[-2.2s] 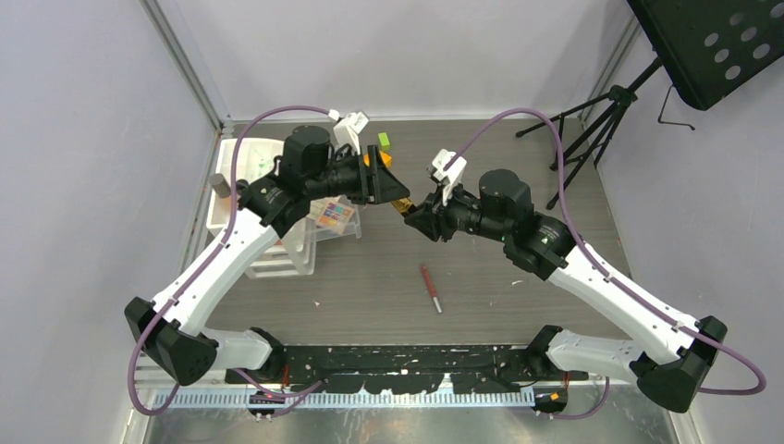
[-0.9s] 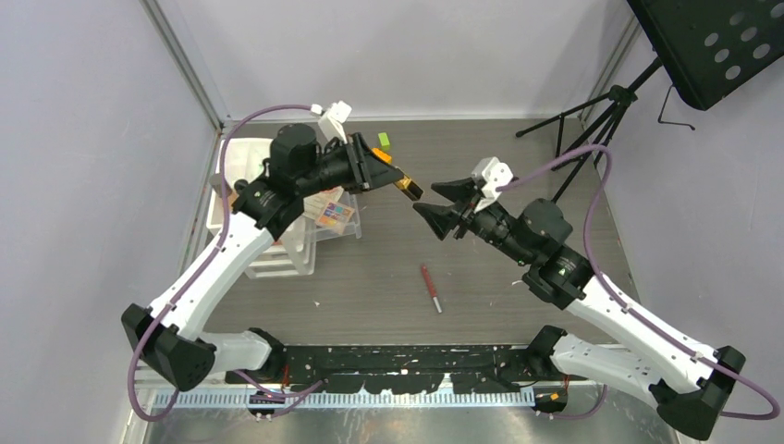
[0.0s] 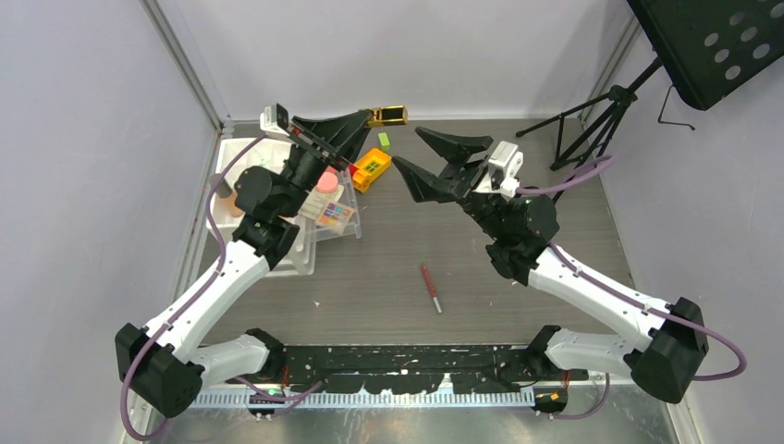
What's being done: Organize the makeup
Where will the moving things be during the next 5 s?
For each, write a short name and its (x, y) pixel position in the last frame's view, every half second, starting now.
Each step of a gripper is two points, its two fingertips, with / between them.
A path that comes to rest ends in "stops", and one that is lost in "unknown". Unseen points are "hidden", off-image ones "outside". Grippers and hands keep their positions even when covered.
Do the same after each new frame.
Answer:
black and gold lipstick: (387, 117) (380, 108) (374, 103) (372, 103) (372, 104) (375, 107) (379, 110) (360, 130) (316, 169) (313, 172) (301, 167)
robot's left gripper: (371, 116)/(368, 112) (364, 105)/(360, 102) (363, 106)/(359, 103) (362, 106)/(358, 103) (362, 106)/(357, 103) (371, 115)/(356, 105) (309, 106)/(339, 102) (227, 147)/(280, 142) (173, 168)/(232, 158) (182, 160)/(232, 145) (154, 201)/(200, 174)
robot's right gripper: (396, 154)/(418, 126) (408, 114)/(417, 106) (391, 101)/(399, 99) (386, 99)/(390, 99) (386, 97)/(390, 96) (390, 98)/(394, 98) (420, 97)/(429, 97) (350, 118)/(360, 113) (310, 170)/(318, 163) (311, 172)/(318, 165) (289, 153)/(296, 145)

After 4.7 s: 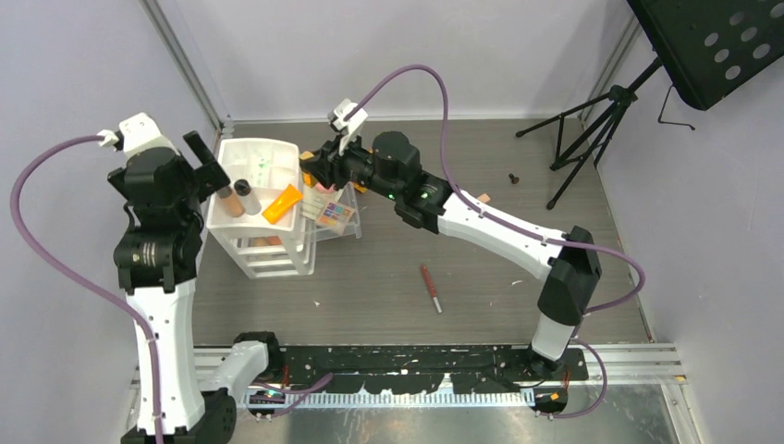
black and gold lipstick: (307, 168) (294, 167) (283, 168) (278, 173) stops
robot's left gripper: (161, 186)/(208, 162) (156, 205)/(203, 179) stops
robot's right gripper: (303, 163)/(310, 156) (283, 156)/(290, 149) (275, 163)/(281, 156) (270, 172)/(276, 165) (268, 178)/(278, 163) (270, 178)/(285, 156) (292, 155)/(315, 131) (391, 179)/(411, 174) (428, 263)/(447, 259) (431, 294)/(446, 290) (434, 302)/(444, 300)

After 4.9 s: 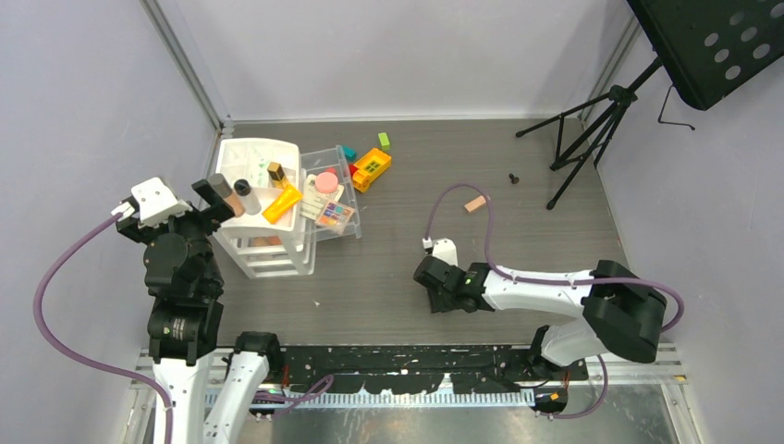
red lip gloss with silver cap: hidden hidden (434, 242) (425, 215) (415, 198) (411, 191) (413, 186) (409, 179) (392, 155) (376, 130) (367, 113)
robot's left gripper: (158, 204)/(207, 181) (161, 202)/(210, 180) (233, 154)/(280, 158) (360, 162)/(392, 176) (395, 164)/(416, 169) (413, 171)/(421, 173) (416, 172)/(420, 173) (409, 162)/(413, 162) (356, 136)/(358, 132) (342, 115)/(341, 111) (353, 103)/(350, 99)
robot's right gripper: (434, 302)/(445, 299) (437, 299)/(441, 298) (437, 267)/(442, 265) (429, 231)/(433, 229) (414, 216)/(419, 214) (413, 211)/(417, 209) (416, 208)/(421, 206) (418, 207)/(440, 196) (438, 173)/(463, 161) (361, 184)/(390, 157) (361, 146)/(393, 120)

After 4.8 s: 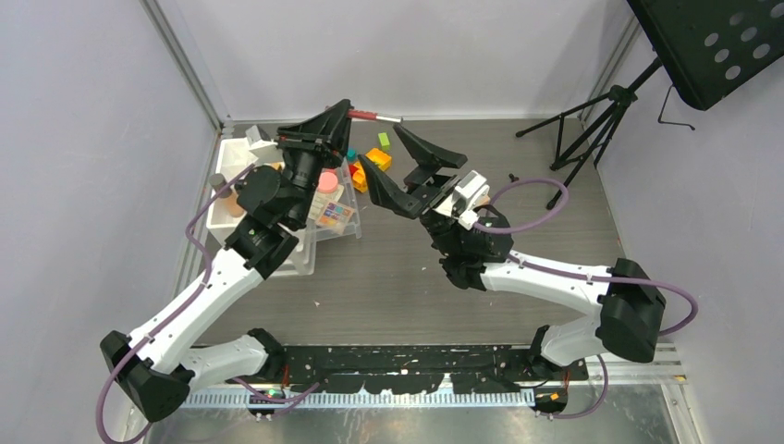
red lip gloss with silver cap: (368, 115) (366, 109) (366, 109) (367, 108) (366, 107) (366, 107) (367, 107) (371, 107) (385, 96) (412, 93) (360, 142)
robot's left gripper: (350, 106)/(347, 101) (350, 98)/(347, 94) (351, 98)/(348, 94) (352, 97)/(348, 93) (352, 97)/(348, 92) (352, 96)/(348, 92) (352, 96)/(348, 92) (355, 97)/(351, 92) (363, 107)/(341, 83) (300, 84)/(307, 53) (187, 138)/(241, 121)
robot's right gripper: (363, 151)/(396, 123) (367, 137)/(393, 118) (376, 109)/(397, 95) (367, 108)/(380, 100) (367, 107)/(384, 96) (366, 108)/(386, 95) (364, 109)/(385, 95) (371, 102)/(382, 95) (380, 93)/(386, 90) (420, 76)/(427, 75) (363, 119)/(368, 116)

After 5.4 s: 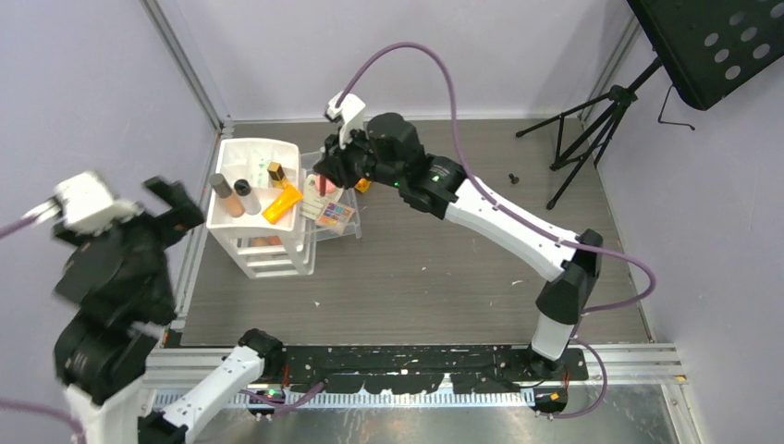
red lip gloss with silver cap: (323, 177) (275, 197) (260, 201) hidden hidden hidden hidden hidden (255, 217) stops
robot's left gripper: (125, 204)/(180, 178) (84, 224)/(137, 192) (94, 215)/(148, 186) (95, 215)/(150, 187) (96, 216)/(151, 188) (91, 222)/(144, 193) (90, 226)/(142, 198) (83, 228)/(134, 199) (106, 215)/(158, 190) (116, 209)/(169, 185) (116, 209)/(168, 185)
robot's right gripper: (316, 167)/(320, 163) (267, 190)/(270, 185) (246, 196)/(248, 191) (228, 213)/(230, 207) (225, 219)/(232, 202) (213, 224)/(220, 204) (187, 221)/(196, 201) (197, 207)/(208, 187) (285, 151)/(295, 137) (291, 218)/(291, 217) (275, 229)/(275, 228)

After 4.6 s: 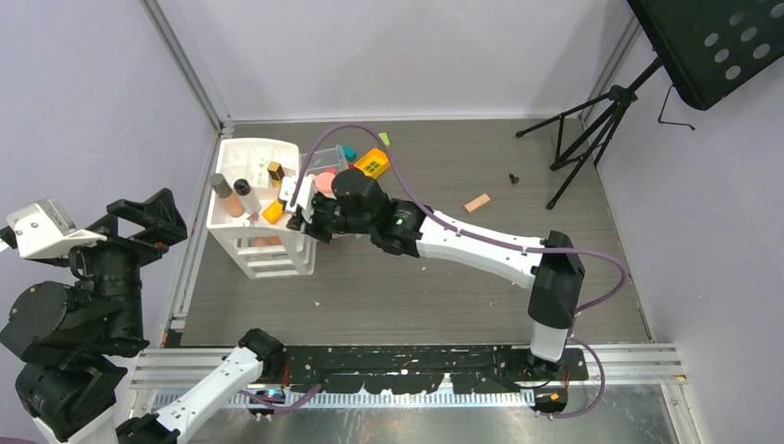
robot's left gripper: (116, 209)/(168, 185) (116, 208)/(169, 185) (117, 208)/(170, 184) (118, 207)/(171, 184) (117, 206)/(171, 183) (115, 208)/(168, 185) (107, 211)/(161, 188) (120, 194)/(176, 173) (210, 130)/(267, 124) (255, 117)/(307, 121) (233, 124)/(286, 124)
robot's right gripper: (288, 226)/(288, 224) (272, 232)/(272, 232) (261, 228)/(261, 228) (258, 229)/(258, 226) (253, 224)/(254, 219) (241, 224)/(242, 220) (227, 218)/(227, 213) (260, 205)/(262, 199) (387, 154)/(394, 151) (429, 196)/(451, 197) (414, 203)/(435, 204)

